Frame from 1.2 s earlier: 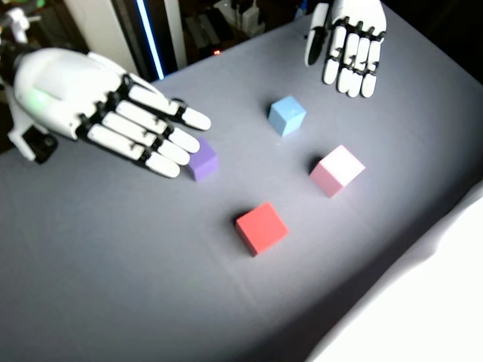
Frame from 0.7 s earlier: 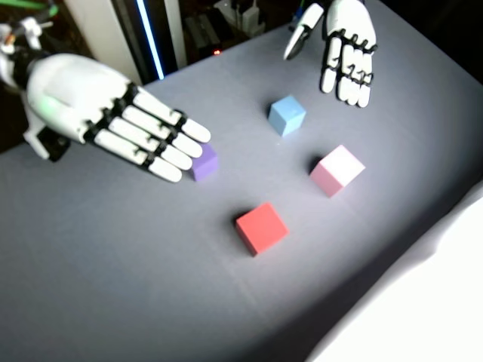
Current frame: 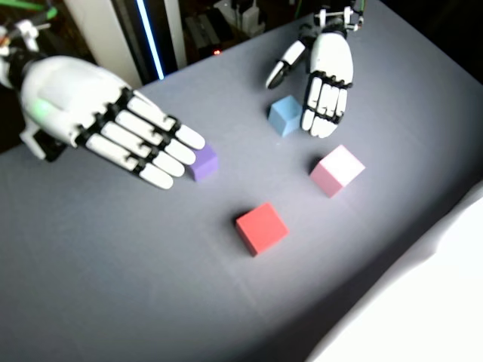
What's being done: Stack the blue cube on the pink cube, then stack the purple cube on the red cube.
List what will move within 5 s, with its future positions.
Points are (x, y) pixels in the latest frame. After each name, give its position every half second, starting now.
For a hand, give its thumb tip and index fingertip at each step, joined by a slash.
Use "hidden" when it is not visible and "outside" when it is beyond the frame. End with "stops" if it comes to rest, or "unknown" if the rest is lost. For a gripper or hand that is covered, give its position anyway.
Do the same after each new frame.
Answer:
light blue cube: (287, 115) (287, 112) (307, 114) (340, 131) (355, 155) stops
purple cube: (201, 159) (201, 159) (201, 159) (201, 159) (201, 159) (201, 159) (201, 159) (201, 159) (202, 160) (219, 159) (239, 173)
left robot hand: (161, 117)/(202, 144) (160, 119)/(200, 148) (160, 120)/(199, 149) (160, 121)/(198, 150) (161, 122)/(198, 152) (161, 123)/(198, 152) (160, 124)/(198, 151) (173, 127)/(216, 156) (185, 141)/(222, 166) (205, 148)/(237, 169) (224, 155)/(264, 180)
right robot hand: (269, 87)/(306, 128) (280, 95)/(292, 125) (298, 97)/(310, 132) (328, 113)/(347, 150) (341, 137)/(368, 168) (329, 137)/(375, 175) (322, 109)/(394, 142) (324, 81)/(393, 91) (330, 70)/(392, 64) (334, 67)/(395, 62) (334, 66)/(395, 63)

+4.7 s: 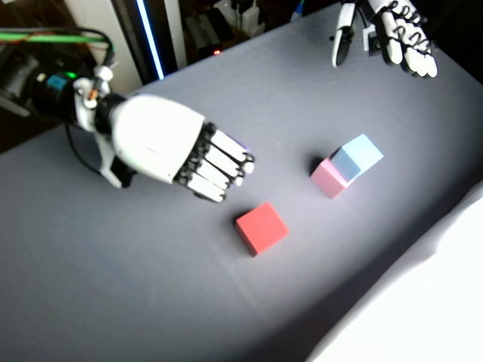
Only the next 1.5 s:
purple cube: (230, 158) (245, 182) (259, 206) (271, 225)
left robot hand: (216, 146)/(248, 168) (229, 161)/(274, 188) (242, 175)/(300, 209) (253, 186)/(320, 225)
right robot hand: (335, 66)/(396, 62) (334, 66)/(394, 65) (332, 67)/(392, 67) (331, 67)/(390, 69)

